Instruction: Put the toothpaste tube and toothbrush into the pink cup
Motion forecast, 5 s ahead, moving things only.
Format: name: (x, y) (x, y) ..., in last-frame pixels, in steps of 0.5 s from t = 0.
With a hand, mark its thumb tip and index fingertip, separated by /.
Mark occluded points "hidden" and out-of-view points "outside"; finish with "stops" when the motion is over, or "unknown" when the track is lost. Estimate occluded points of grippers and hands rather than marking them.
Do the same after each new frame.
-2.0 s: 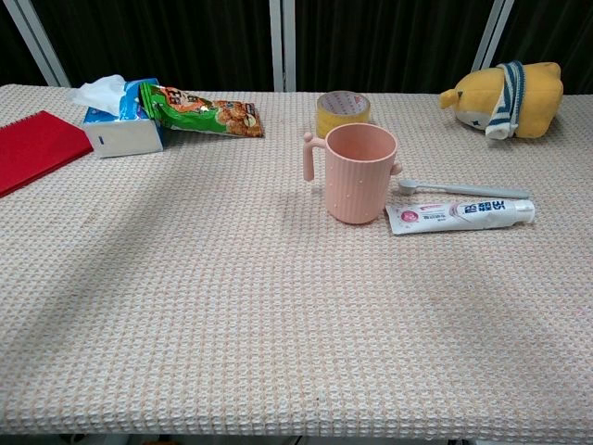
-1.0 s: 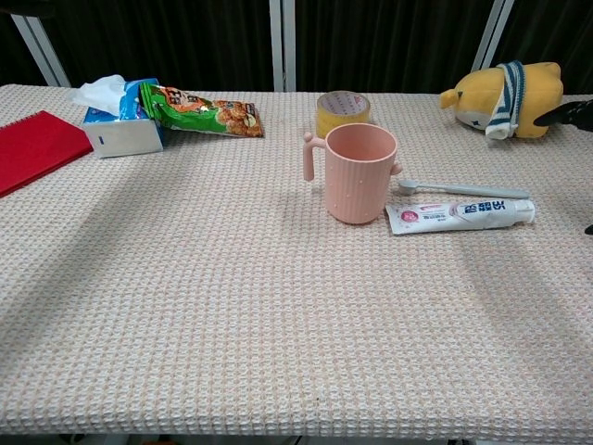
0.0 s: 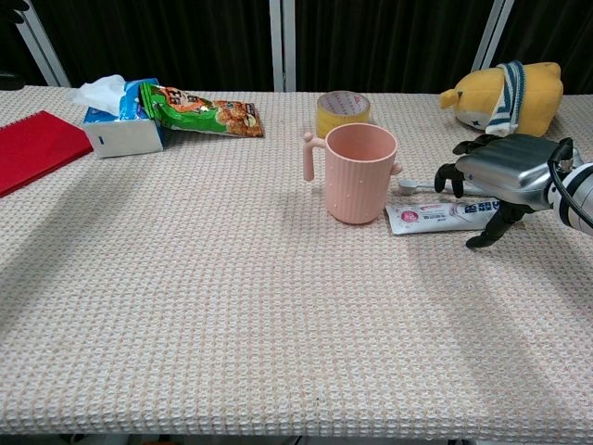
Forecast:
white toothpaste tube: (461, 216) (461, 216) (461, 216) (469, 215) (485, 200) (489, 88) (412, 47) (372, 50) (345, 69) (345, 94) (350, 119)
right robot hand: (467, 244)/(438, 189) (451, 241)/(426, 195) (438, 239)/(417, 197) (443, 231)/(431, 197) (451, 213)/(444, 179) (454, 92)/(460, 54) (375, 32)/(399, 6) (340, 31)/(365, 8) (319, 44)/(342, 25) (321, 77)/(338, 54) (327, 105)/(346, 82)
left robot hand: (22, 83)/(28, 7) (17, 93)/(22, 19) (19, 95)/(25, 20) (16, 100)/(17, 28) (11, 105)/(1, 35) outside outside outside outside outside outside

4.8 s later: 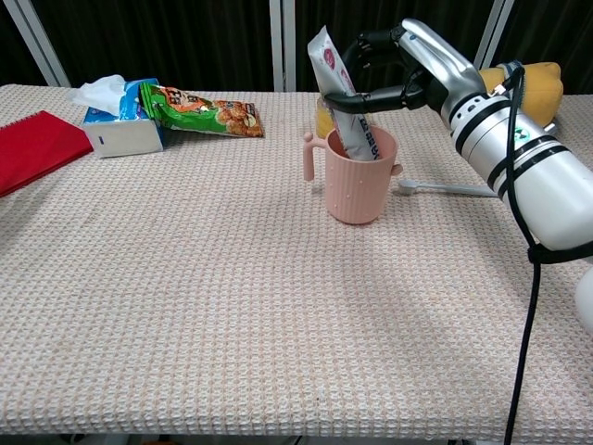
white toothpaste tube: (348, 112) (353, 130) (352, 138) (350, 144) stops
right robot hand: (325, 99)/(344, 74) (330, 115)/(348, 94) (330, 127)/(346, 102) (331, 138)/(342, 108) (333, 142)/(335, 100) (337, 139)/(334, 85) (354, 109)/(354, 47) (430, 116)/(416, 43) (458, 180)/(438, 127) (455, 206)/(439, 172) (448, 201)/(441, 175)

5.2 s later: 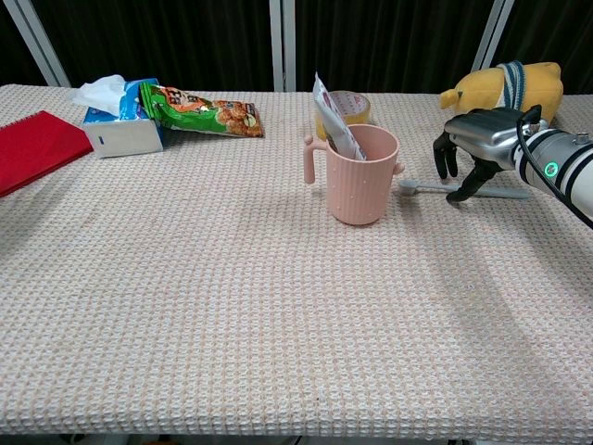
light grey toothbrush: (464, 190) (464, 190) (465, 190) (467, 188) (470, 182) (471, 171) (473, 134) (449, 84) (388, 69) (355, 64) (346, 67)
right robot hand: (448, 198)/(443, 176) (448, 198)/(448, 181) (449, 197)/(451, 183) (451, 194)/(455, 181) (454, 187)/(460, 174) (455, 176)/(461, 163) (457, 139)/(465, 126) (435, 90)/(445, 76) (376, 76)/(388, 61) (344, 70)/(358, 56) (335, 73)/(349, 60)

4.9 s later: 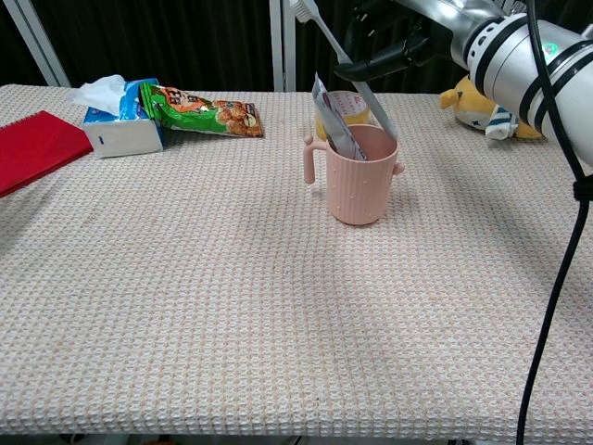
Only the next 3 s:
light grey toothbrush: (347, 65) (345, 78) (354, 97) (353, 112) (353, 121) stops
right robot hand: (335, 70)/(349, 57) (332, 82)/(347, 70) (341, 100)/(354, 86) (374, 90)/(388, 39) (394, 84)/(408, 11) outside outside

